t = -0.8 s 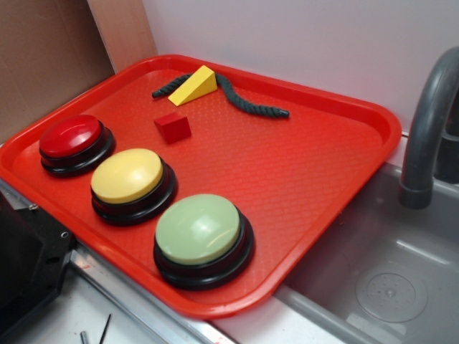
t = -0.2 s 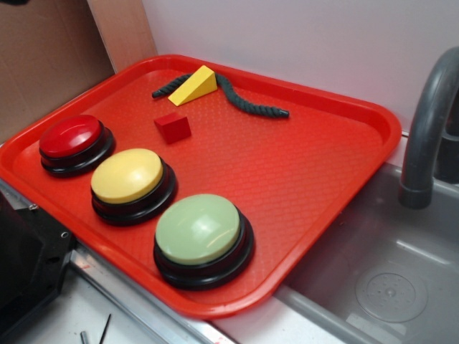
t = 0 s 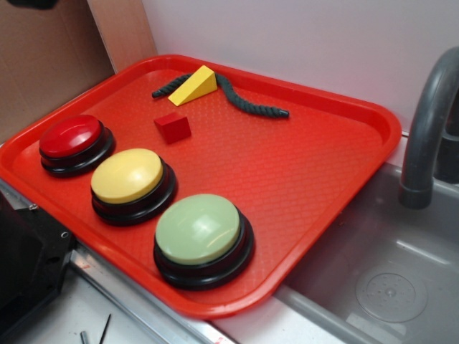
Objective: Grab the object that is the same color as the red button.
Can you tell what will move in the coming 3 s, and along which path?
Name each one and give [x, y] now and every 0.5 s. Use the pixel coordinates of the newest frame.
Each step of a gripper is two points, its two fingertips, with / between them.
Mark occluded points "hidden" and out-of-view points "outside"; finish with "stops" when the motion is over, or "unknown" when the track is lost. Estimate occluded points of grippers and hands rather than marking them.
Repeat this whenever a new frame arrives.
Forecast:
red cube: [173, 128] [173, 128] [173, 128] [173, 128] [179, 125] [189, 117] [184, 114]
robot's right gripper: outside/[48, 4] [67, 38]/[131, 29] [108, 75]/[165, 52] [135, 114]/[185, 94] [162, 136]/[208, 118] [179, 135]/[215, 118] [172, 120]/[209, 111]

